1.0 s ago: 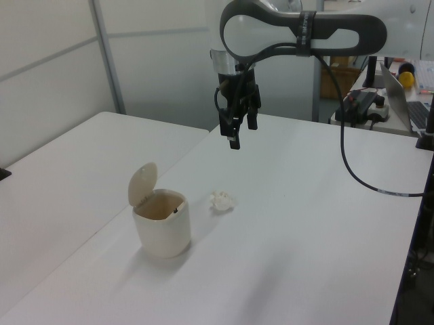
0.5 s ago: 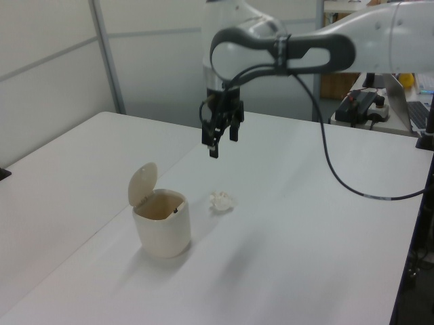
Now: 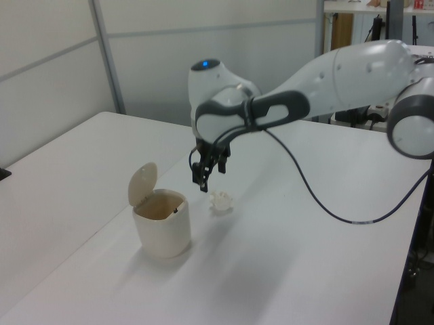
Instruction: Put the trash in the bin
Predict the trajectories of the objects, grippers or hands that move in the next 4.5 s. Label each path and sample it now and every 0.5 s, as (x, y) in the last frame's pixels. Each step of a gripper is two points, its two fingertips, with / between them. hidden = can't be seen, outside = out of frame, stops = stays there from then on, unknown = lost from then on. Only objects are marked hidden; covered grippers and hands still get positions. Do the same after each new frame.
crumpled white paper: (221, 201) (221, 201) (221, 201) (221, 197) (211, 181) (181, 181) (165, 189) hidden hidden hidden
gripper: (223, 172)/(206, 189) (223, 185)/(207, 202) (230, 191)/(214, 207) (224, 198)/(216, 207) (214, 173)/(206, 179) (178, 177)/(172, 184) (165, 183)/(153, 194) (167, 178)/(148, 196) (205, 162)/(187, 179) (229, 146)/(213, 165)

